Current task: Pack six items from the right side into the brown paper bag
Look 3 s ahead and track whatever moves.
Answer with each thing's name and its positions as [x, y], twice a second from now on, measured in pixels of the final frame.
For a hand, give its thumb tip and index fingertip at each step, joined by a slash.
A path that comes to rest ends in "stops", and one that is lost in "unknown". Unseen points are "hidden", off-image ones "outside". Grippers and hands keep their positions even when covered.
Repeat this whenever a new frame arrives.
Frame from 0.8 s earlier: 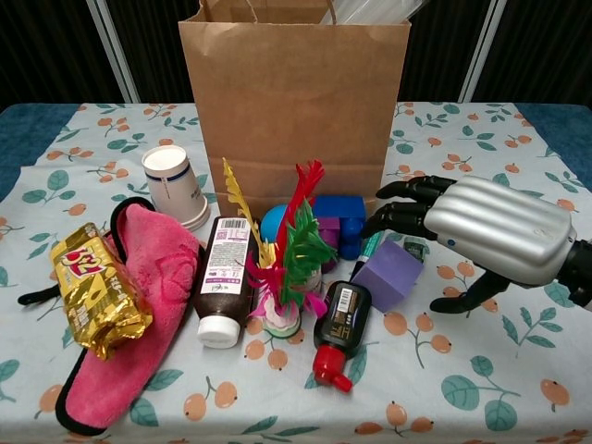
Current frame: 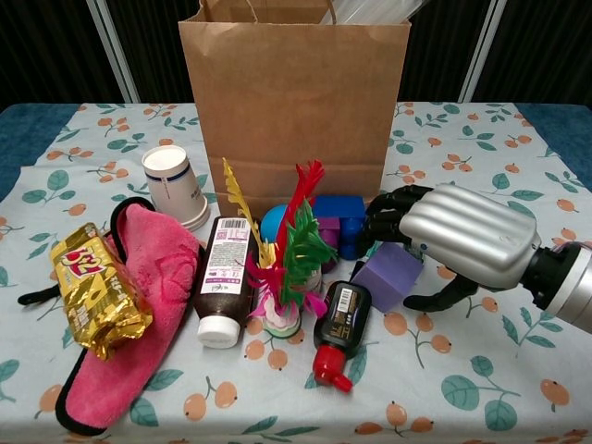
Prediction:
purple cube: [388, 276] [395, 260] [426, 13] hidden hidden hidden hidden
five-fingered robot hand: [405, 302]/[360, 252] [408, 285]/[376, 246] [446, 55]/[388, 0] outside outside outside outside

